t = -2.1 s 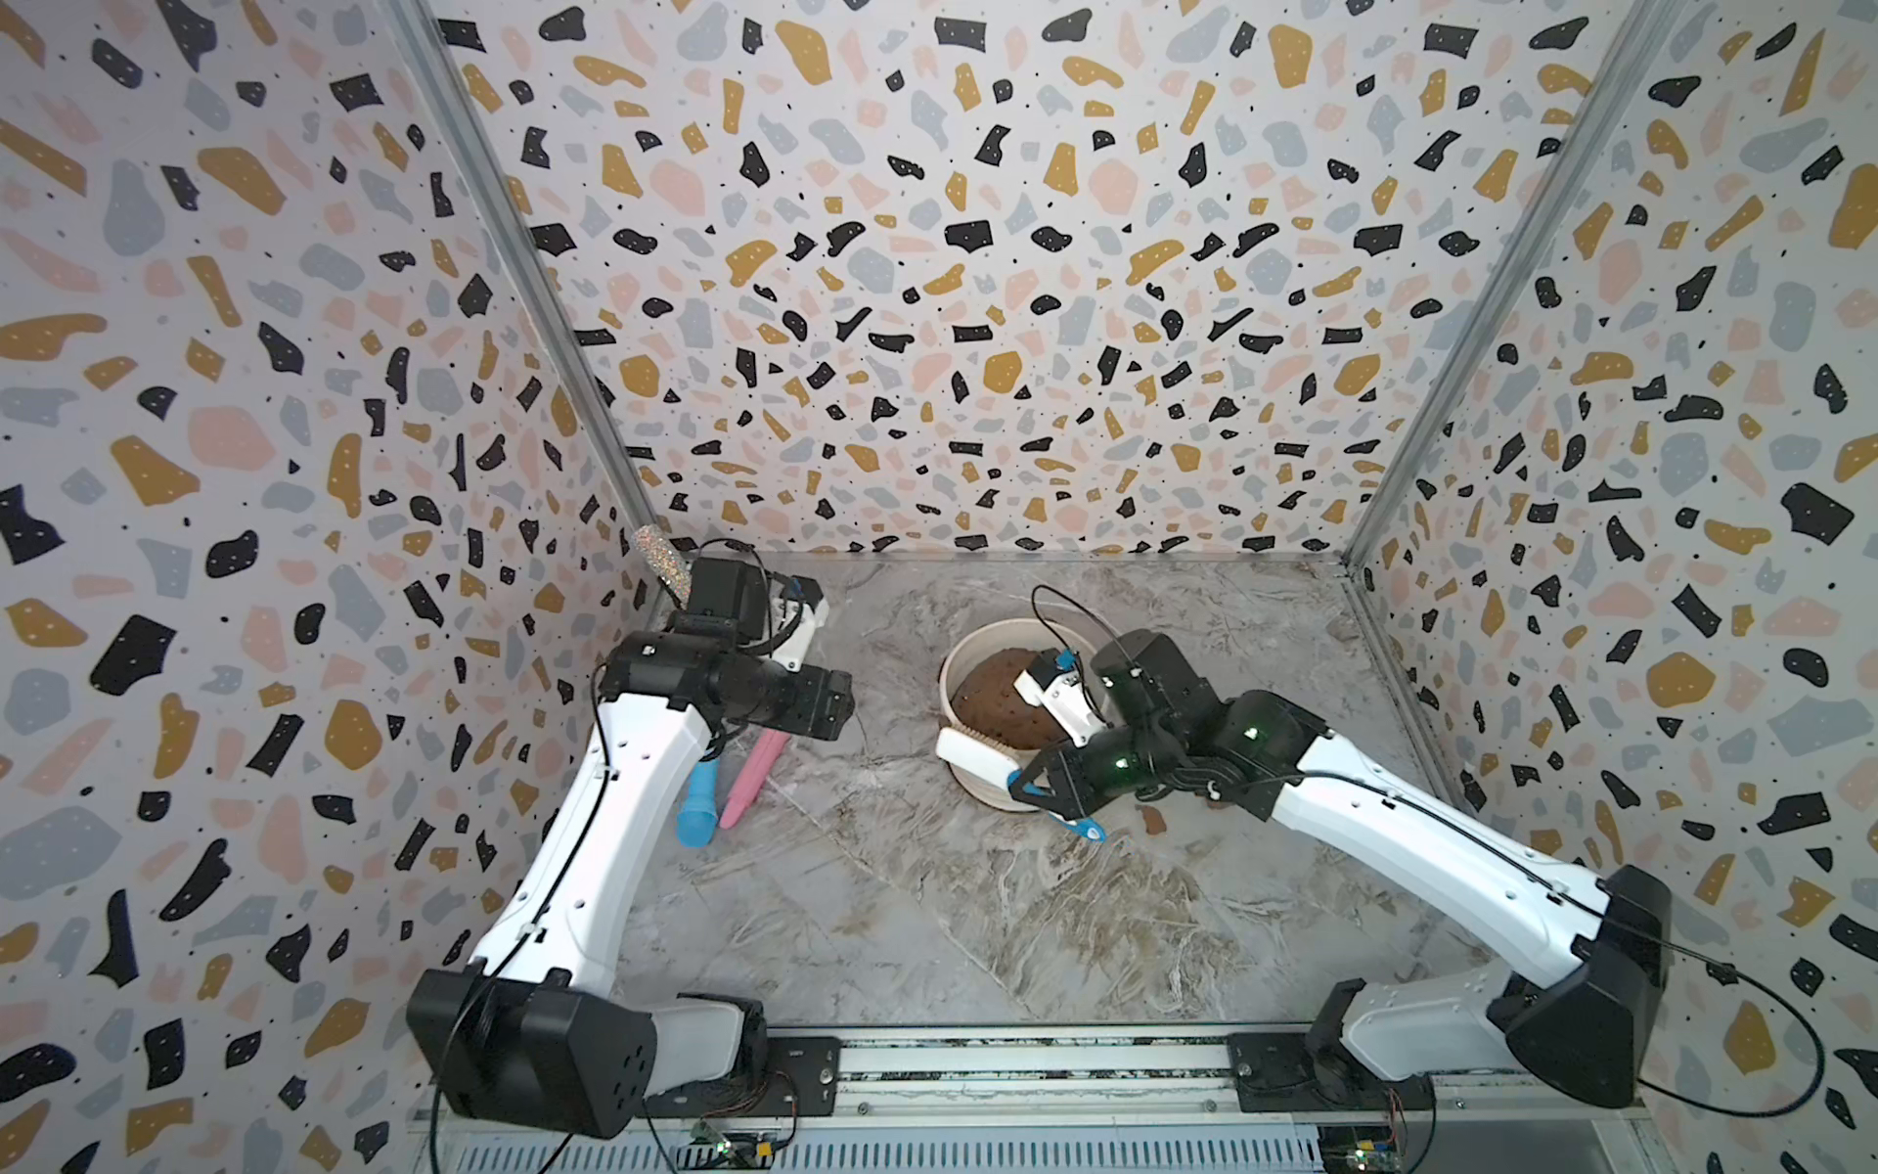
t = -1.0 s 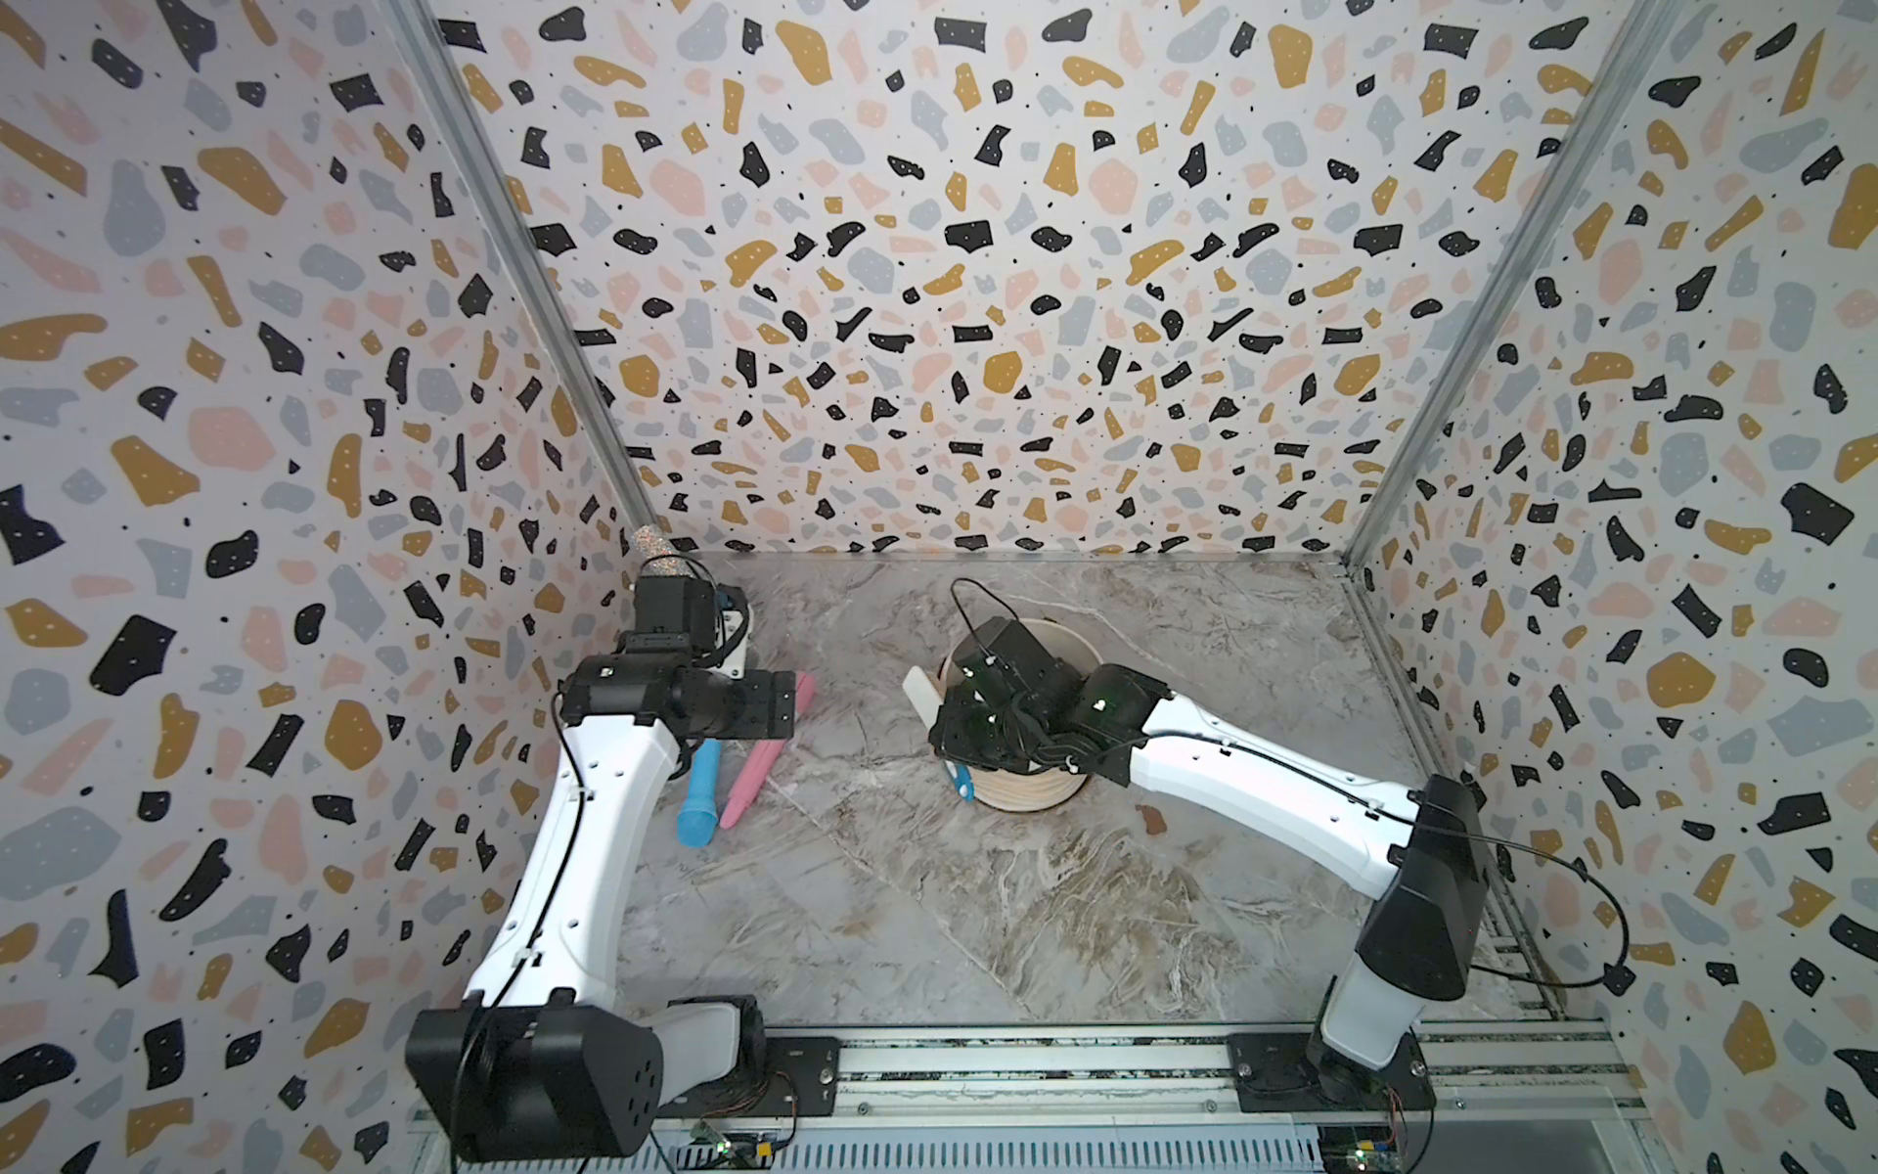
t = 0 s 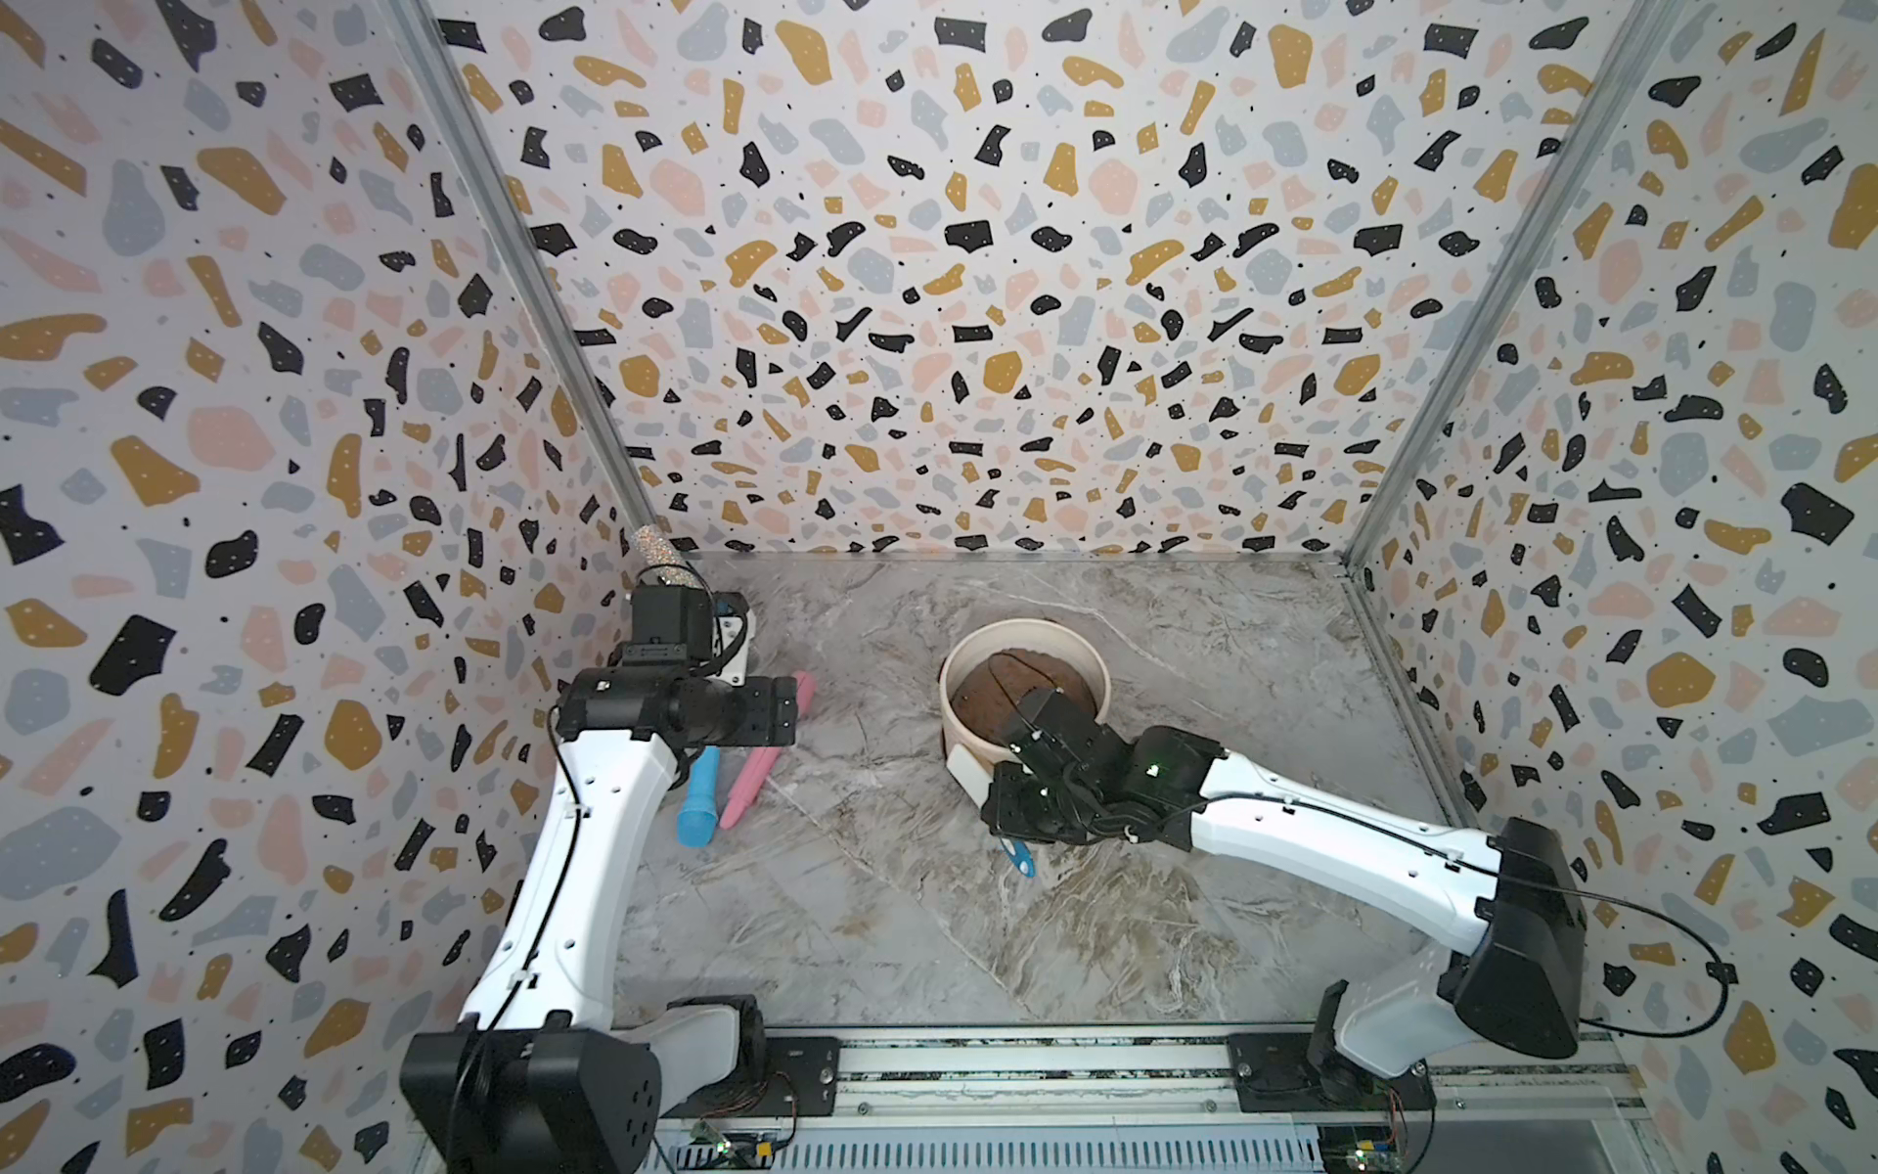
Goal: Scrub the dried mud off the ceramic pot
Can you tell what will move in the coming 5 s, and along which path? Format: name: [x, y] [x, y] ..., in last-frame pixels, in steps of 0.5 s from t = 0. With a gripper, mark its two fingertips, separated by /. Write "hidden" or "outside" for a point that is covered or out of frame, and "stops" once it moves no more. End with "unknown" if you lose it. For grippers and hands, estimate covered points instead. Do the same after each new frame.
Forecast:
cream ceramic pot with soil: [1024, 713] [1024, 713] [1024, 713] [1026, 713] [1027, 713] [1024, 713] [992, 716] [959, 707] [969, 698] stops
white scrub brush with blue handle: [992, 810] [1011, 837] [1103, 771] [1194, 726] [1219, 737] [1219, 745] [1218, 740] [1256, 740] [1166, 784] [1033, 807] [999, 794]
left gripper: [795, 737]/[798, 687] [814, 741]/[825, 701] [874, 776]/[894, 723] [955, 791]/[975, 741] [991, 783]/[1006, 745] [1000, 778]/[1012, 745] [1021, 781]/[1027, 743] [1056, 734]/[1033, 719] [1070, 674]/[1042, 666] [933, 632]/[925, 596] [850, 664]/[847, 620]
right gripper: [989, 825]/[1009, 810] [1006, 850]/[1024, 829] [1099, 784]/[1118, 763] [1190, 741]/[1212, 722] [1212, 750]/[1235, 733] [1212, 757]/[1235, 740] [1212, 751]/[1235, 734] [1244, 751]/[1268, 737] [1166, 798]/[1182, 776] [1036, 822]/[1048, 798] [998, 807]/[1013, 785]

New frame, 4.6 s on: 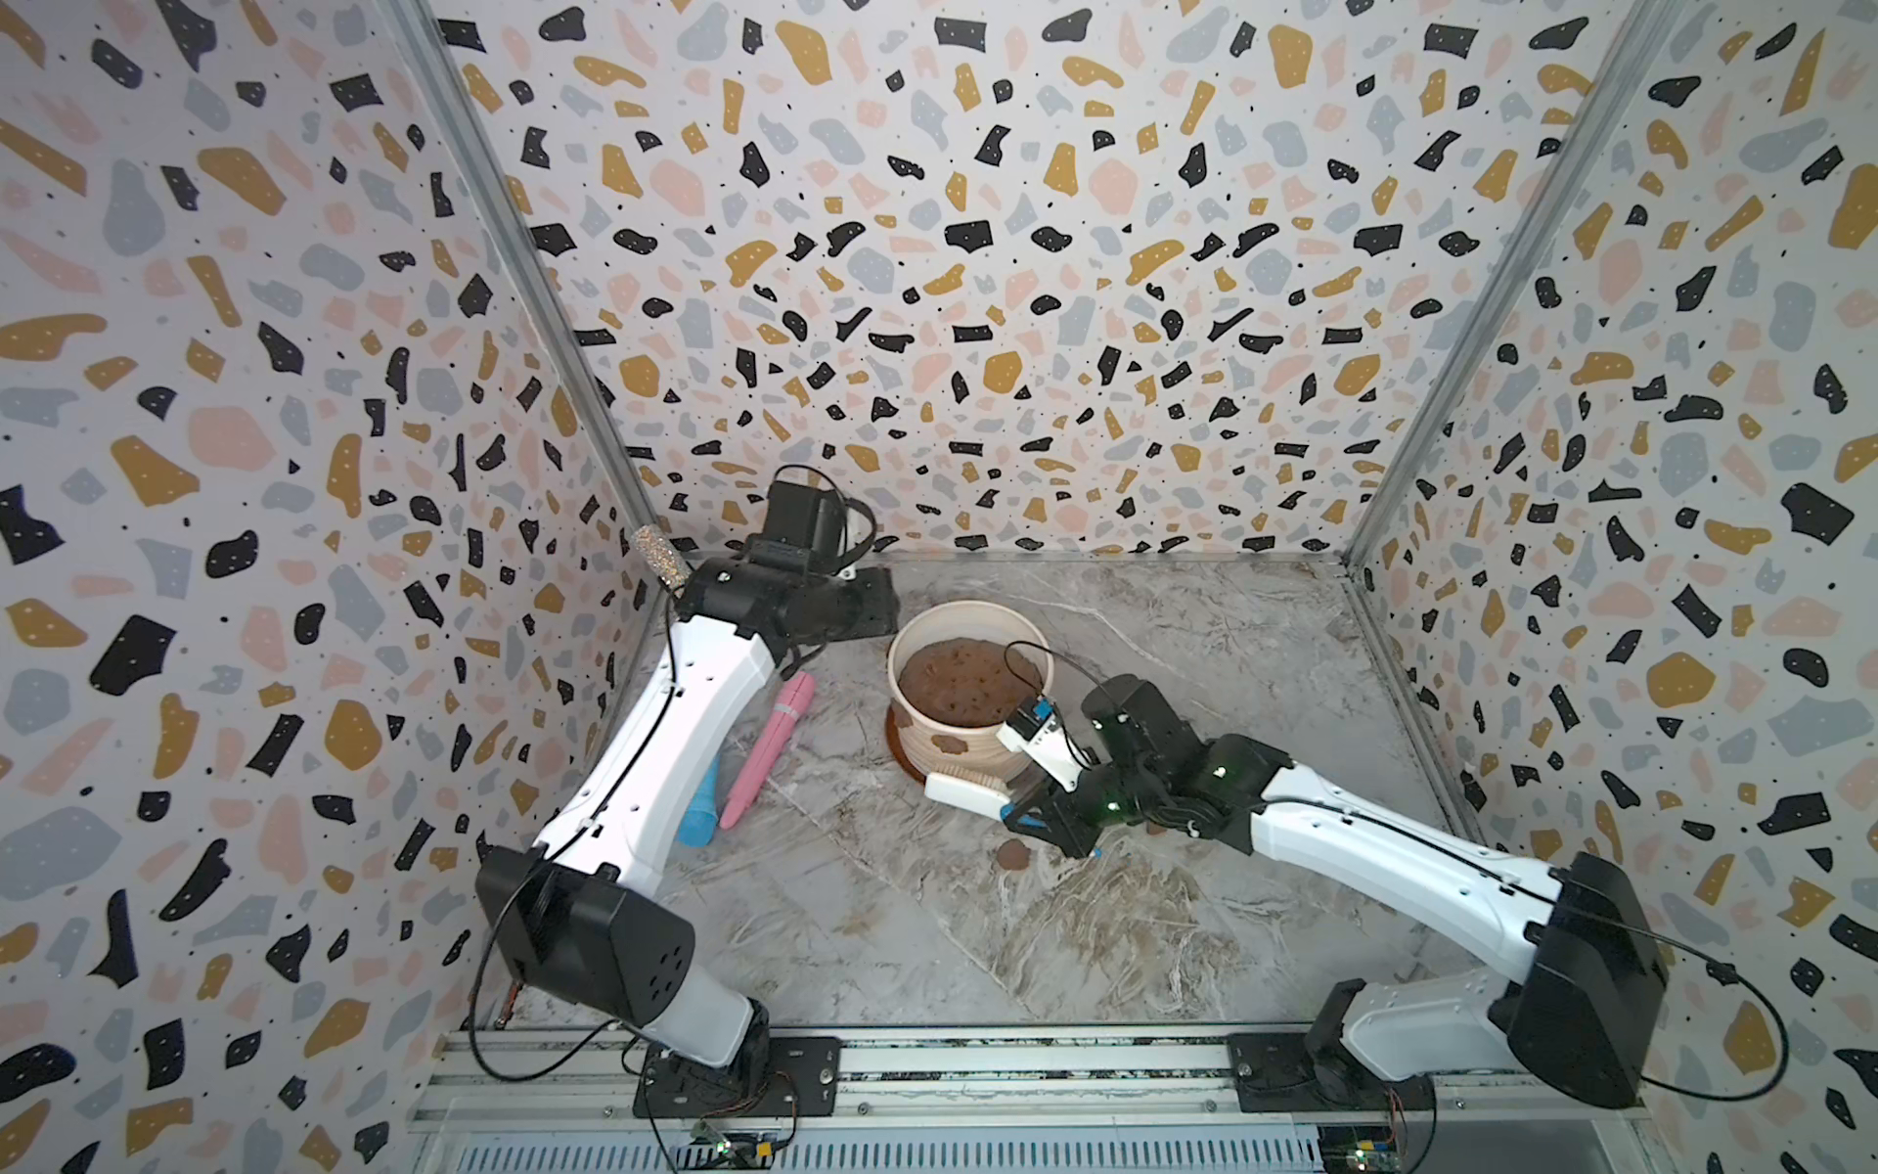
white scrub brush with blue handle: [1004, 810] [998, 790] [1045, 803] [1121, 825] [1181, 811] [1219, 797] [1220, 781] [1219, 785] [1147, 805] [1073, 776] [1079, 765]
left gripper: [895, 625]/[892, 581] [839, 673]/[836, 629] [814, 699]/[813, 653] [851, 714]/[856, 672] [918, 738]/[927, 700] [968, 754]/[977, 720] [1002, 755]/[999, 723] [1064, 732]/[1042, 709] [1066, 663]/[1045, 651] [949, 653]/[946, 620] [884, 675]/[890, 628]
right gripper: [1006, 825]/[1018, 801] [996, 803]/[1012, 781] [1039, 814]/[1058, 794] [1113, 834]/[1134, 814] [1172, 822]/[1195, 801] [1210, 808]/[1233, 788] [1211, 792]/[1234, 775] [1212, 801]/[1234, 782] [1145, 821]/[1162, 798] [1075, 788]/[1088, 765] [1080, 776]/[1093, 753]

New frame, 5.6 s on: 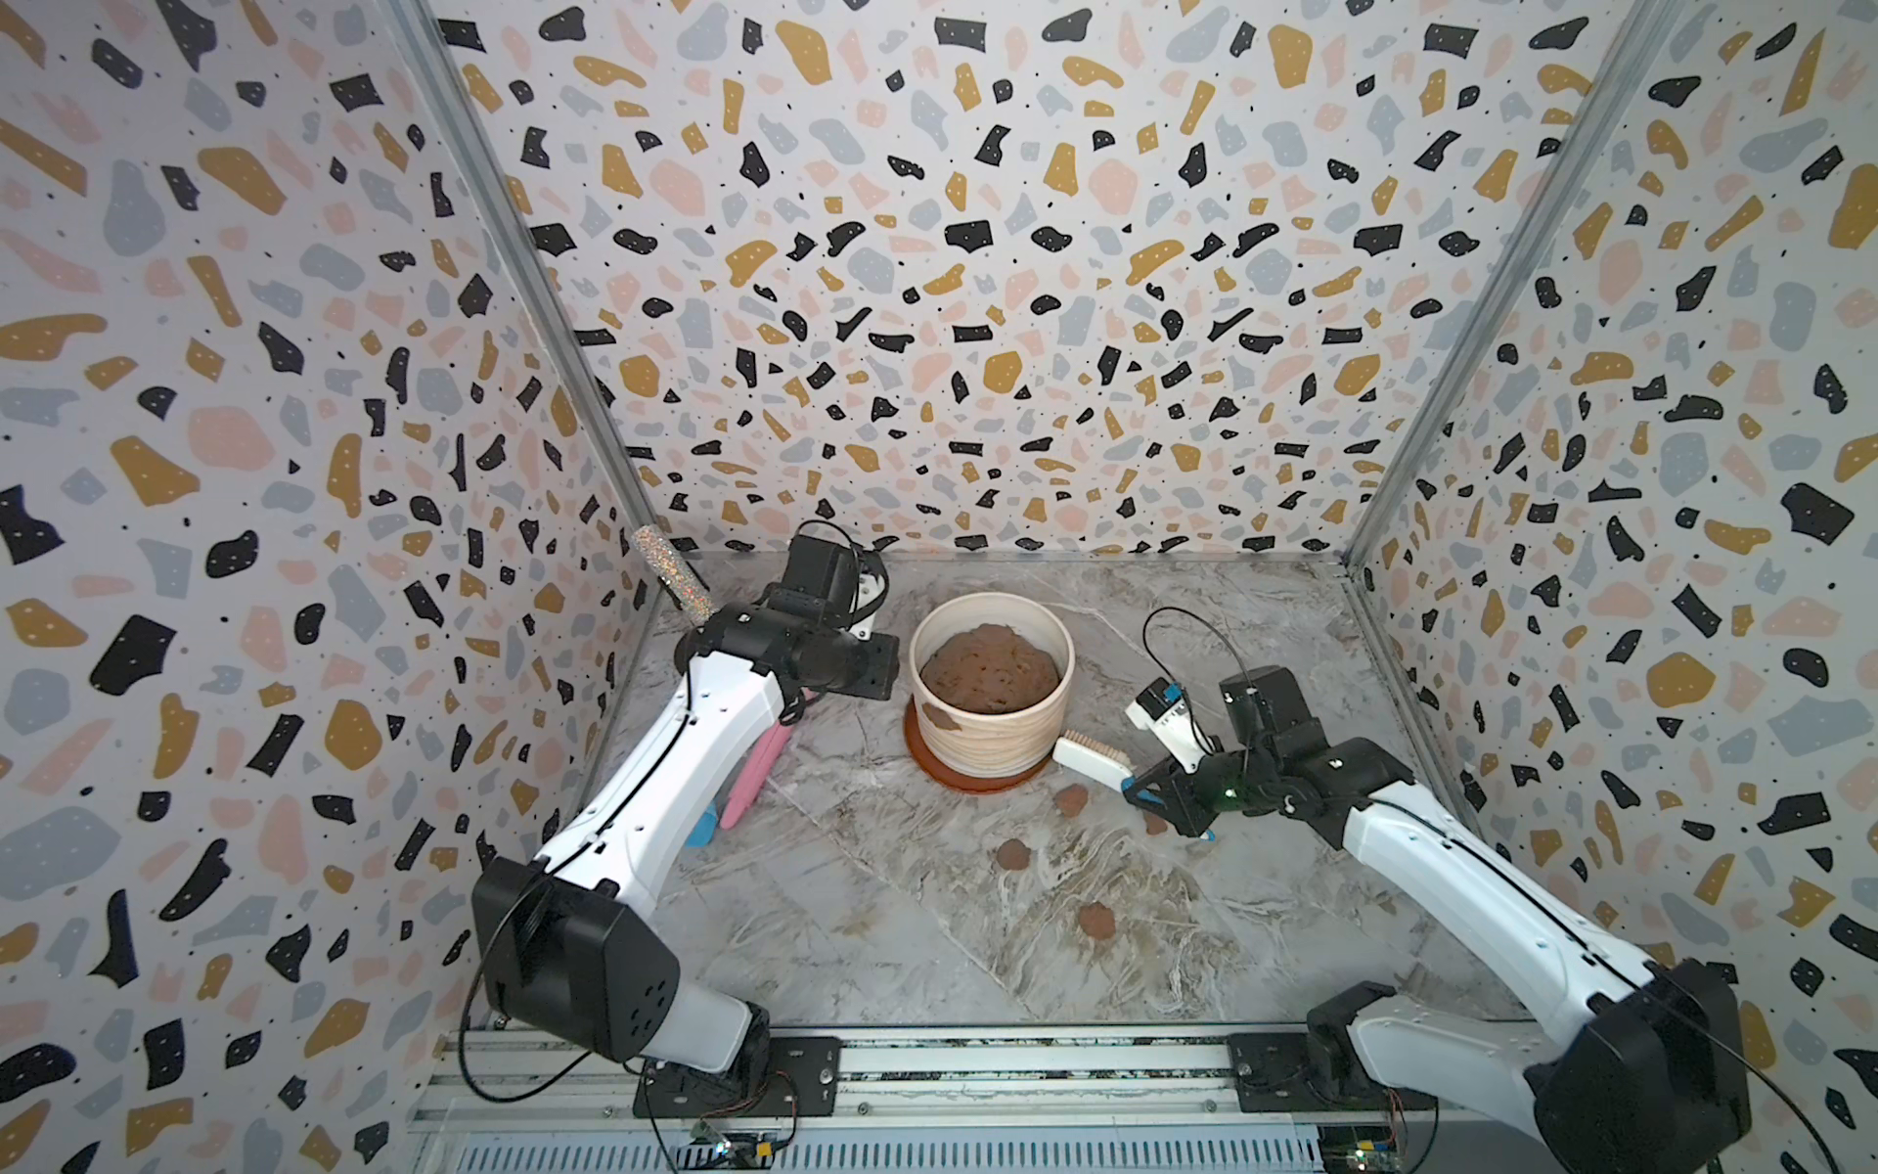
white scrub brush with blue handle: [1133, 787] [1048, 787] [965, 743] [971, 757] [1068, 819] [1118, 828] [1231, 714] [1215, 681] [1208, 688] [1192, 704] [1188, 704]
left gripper: [892, 693]/[898, 646] [877, 701]/[886, 654] [787, 731]/[789, 684] [789, 745]/[792, 693] [795, 748]/[798, 696] [813, 757]/[822, 710] [816, 782]/[833, 738] [816, 808]/[836, 763] [818, 816]/[836, 769] [816, 821]/[831, 774] [827, 808]/[839, 764]
right gripper: [1130, 798]/[1144, 775] [1042, 801]/[1060, 778] [962, 757]/[980, 737] [965, 769]/[986, 748] [1059, 828]/[1080, 807] [1109, 836]/[1127, 816] [1219, 726]/[1243, 714] [1200, 693]/[1223, 678] [1197, 692]/[1219, 679] [1190, 680]/[1194, 644] [1231, 719]/[1231, 672]

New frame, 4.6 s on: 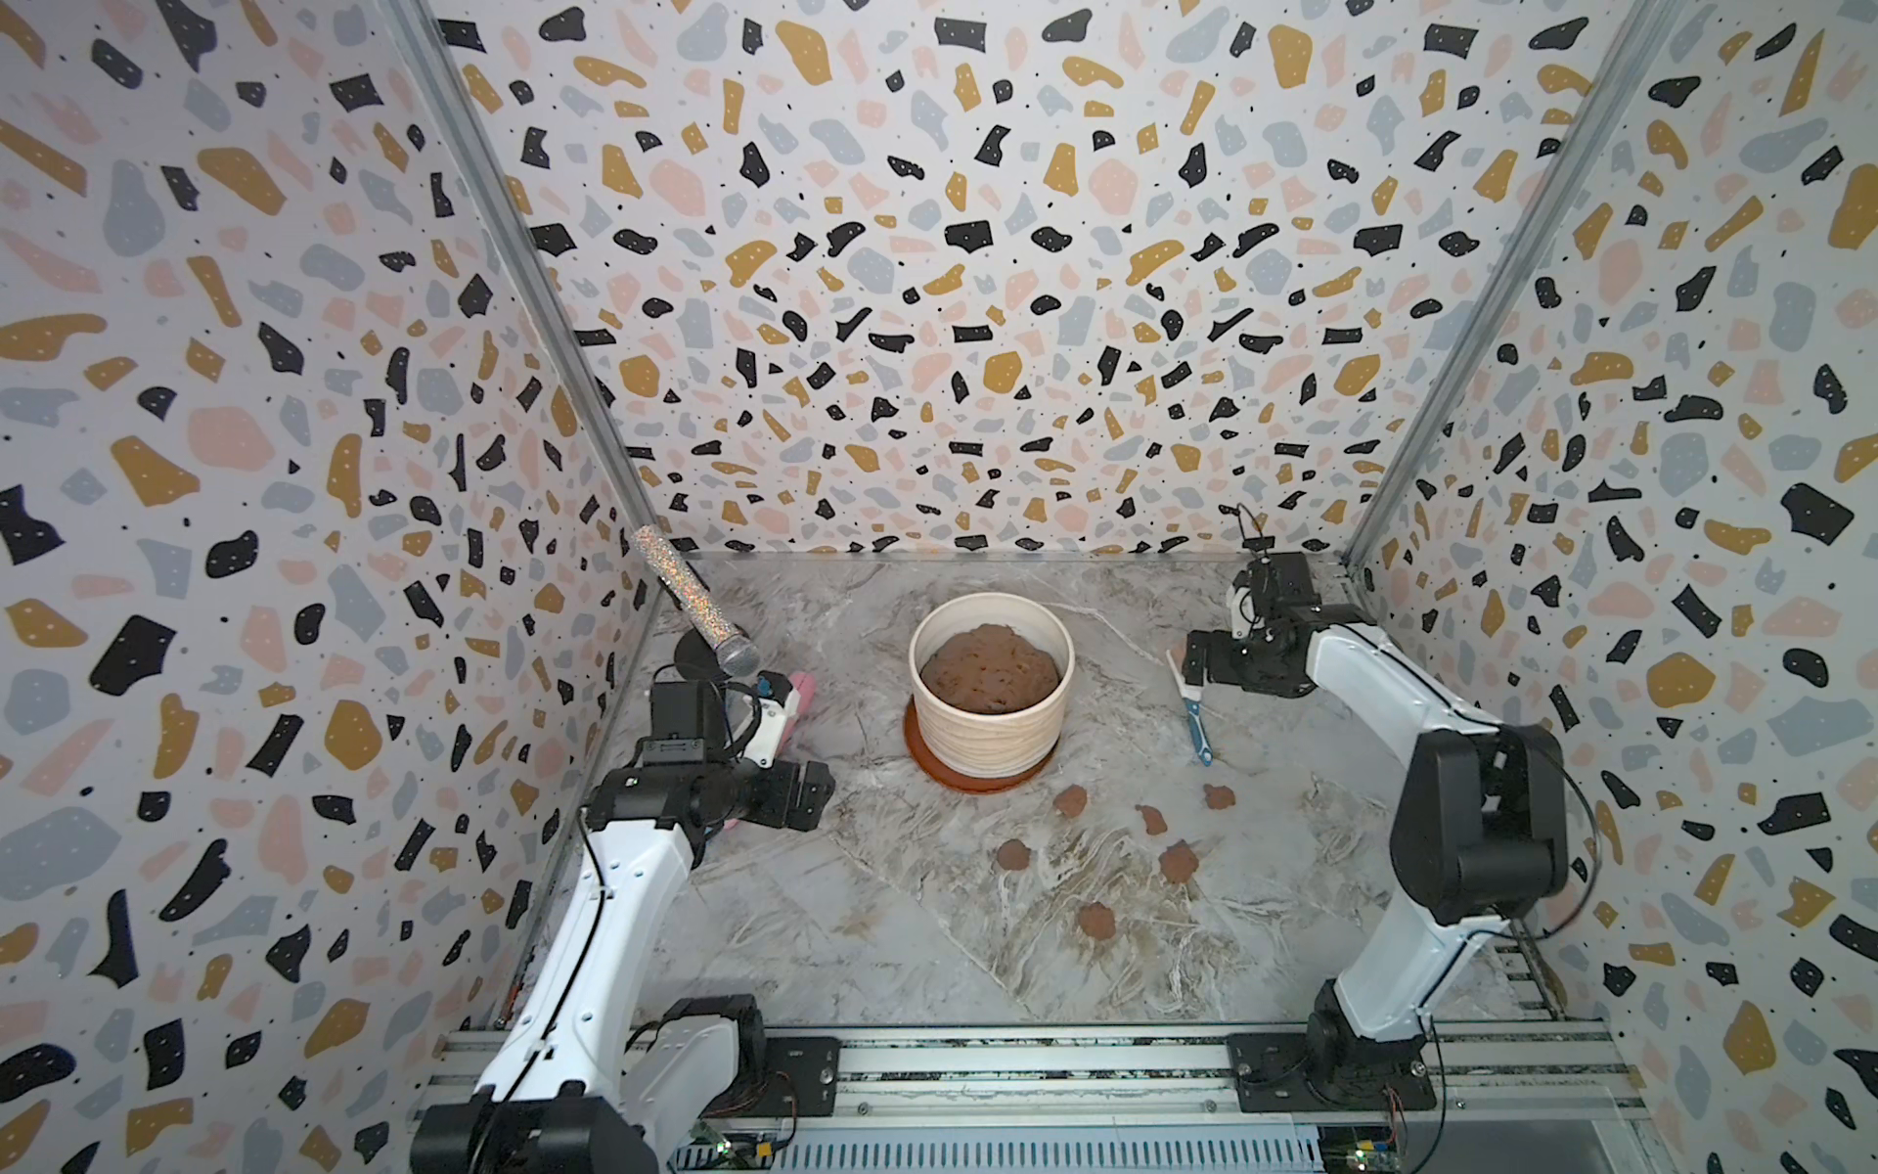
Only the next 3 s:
left gripper: [816, 822]/[830, 775] [827, 803]/[837, 759] [825, 784]/[830, 738] [834, 787]/[837, 738] stops
right gripper: [1188, 678]/[1188, 637] [1228, 737]/[1228, 691] [1215, 802]/[1215, 758] [1216, 793]/[1216, 750] stops

